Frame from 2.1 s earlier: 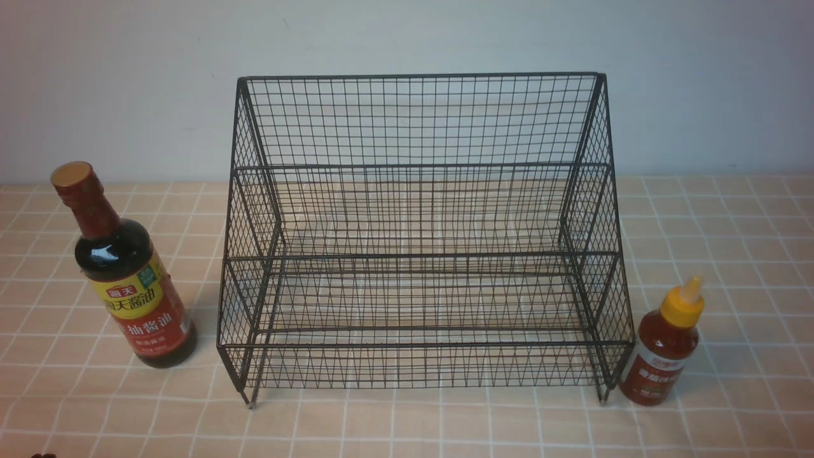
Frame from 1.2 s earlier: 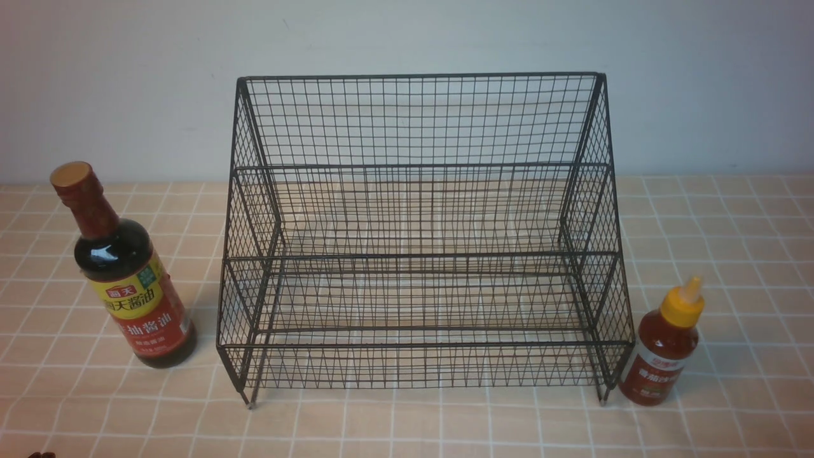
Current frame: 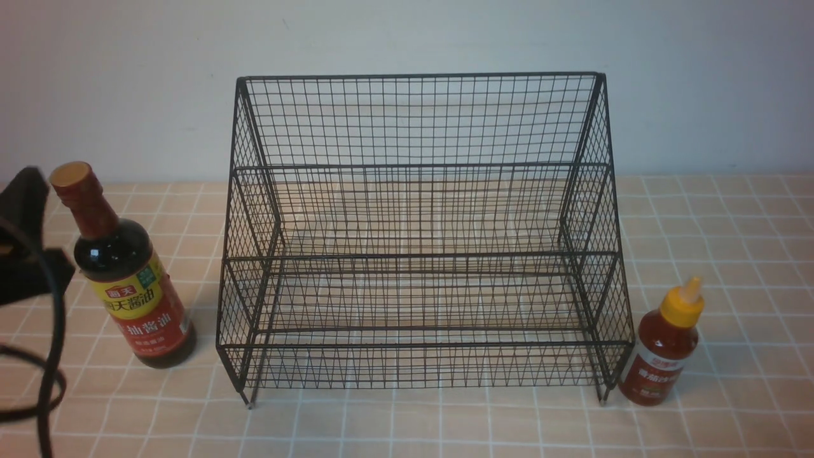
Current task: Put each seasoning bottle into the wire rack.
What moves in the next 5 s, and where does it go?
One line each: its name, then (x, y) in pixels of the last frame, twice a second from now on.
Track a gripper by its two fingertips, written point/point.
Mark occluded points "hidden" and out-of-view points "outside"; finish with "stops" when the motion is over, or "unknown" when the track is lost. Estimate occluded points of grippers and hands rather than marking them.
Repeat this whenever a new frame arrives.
dark soy sauce bottle: (126, 271) (126, 271) (120, 271) (88, 160) (182, 126) (278, 169) (291, 213) (298, 215) stops
left gripper: (33, 169)/(66, 260) (109, 165)/(132, 216) (118, 178)/(150, 229) outside outside (281, 47)/(309, 90) (283, 97)/(317, 137) (280, 84)/(313, 125) outside outside outside

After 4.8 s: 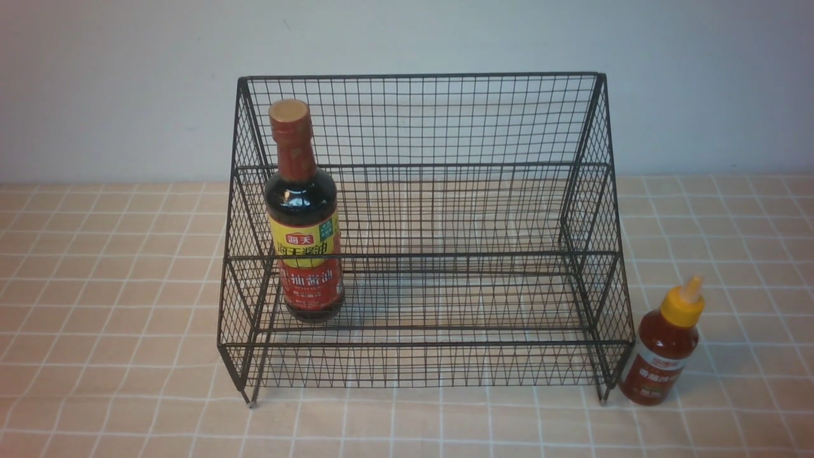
red sauce bottle with yellow cap: (663, 346) (663, 346) (663, 346) (663, 346) (663, 346) (663, 346) (663, 346) (663, 346) (663, 345) (683, 327) (685, 299)
left gripper: outside (15, 420)/(32, 425) (46, 450)/(59, 450) (52, 455)/(65, 455) stops
right gripper: outside outside outside outside outside outside outside (752, 225)/(810, 216) (697, 262)/(752, 253) (677, 273)/(727, 262) (678, 248)/(726, 232)

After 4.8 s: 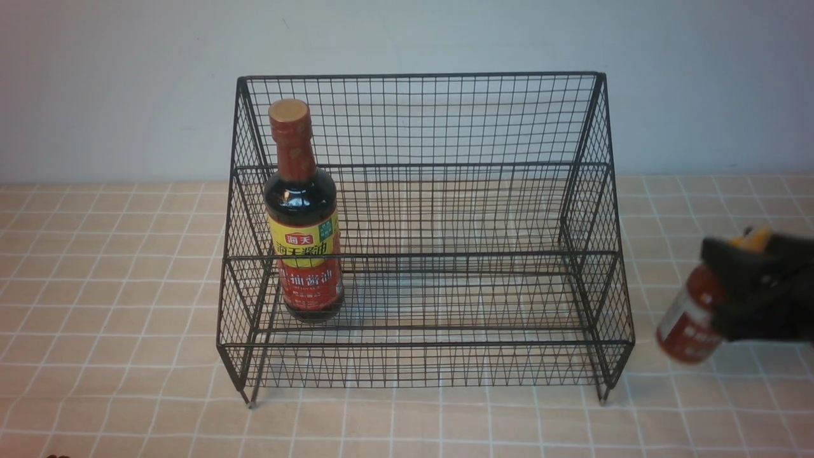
red sauce bottle with yellow cap: (711, 300) (646, 297) (582, 293) (544, 294) (545, 302) (547, 309) stops
right gripper: (707, 248)/(754, 234) (635, 247)/(683, 229) (563, 245)/(611, 224) (520, 244)/(568, 221) outside outside outside outside outside outside outside

